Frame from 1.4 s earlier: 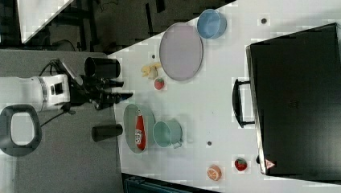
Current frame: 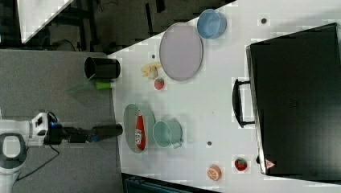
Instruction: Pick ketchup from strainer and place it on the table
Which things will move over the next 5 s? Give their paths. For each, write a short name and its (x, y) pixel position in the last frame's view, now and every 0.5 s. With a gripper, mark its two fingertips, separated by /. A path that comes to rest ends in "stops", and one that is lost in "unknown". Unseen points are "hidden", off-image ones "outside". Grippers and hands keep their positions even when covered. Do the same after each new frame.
red ketchup bottle: (140, 132) (140, 132) (140, 132) (140, 132) (140, 131) (139, 130) (137, 129) (119, 128) (112, 119) (131, 95) (154, 95)
black robot gripper: (104, 138)/(97, 132) (104, 140)/(98, 139) (115, 138)/(109, 137) (133, 139)/(126, 138) (145, 139)/(137, 138) (144, 138)/(136, 137) (142, 137)/(134, 136) (122, 136)/(114, 134) (115, 128)/(107, 125) (133, 107)/(125, 100) (156, 107)/(148, 100)

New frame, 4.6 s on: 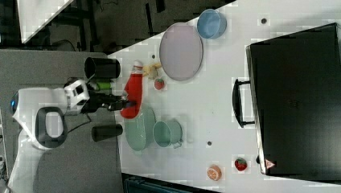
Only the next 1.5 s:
red ketchup bottle: (133, 92) (157, 96) (181, 100) (202, 103)
black robot gripper: (135, 104)/(127, 97) (159, 107)/(151, 101) (183, 111)/(174, 104) (204, 114)/(195, 107)

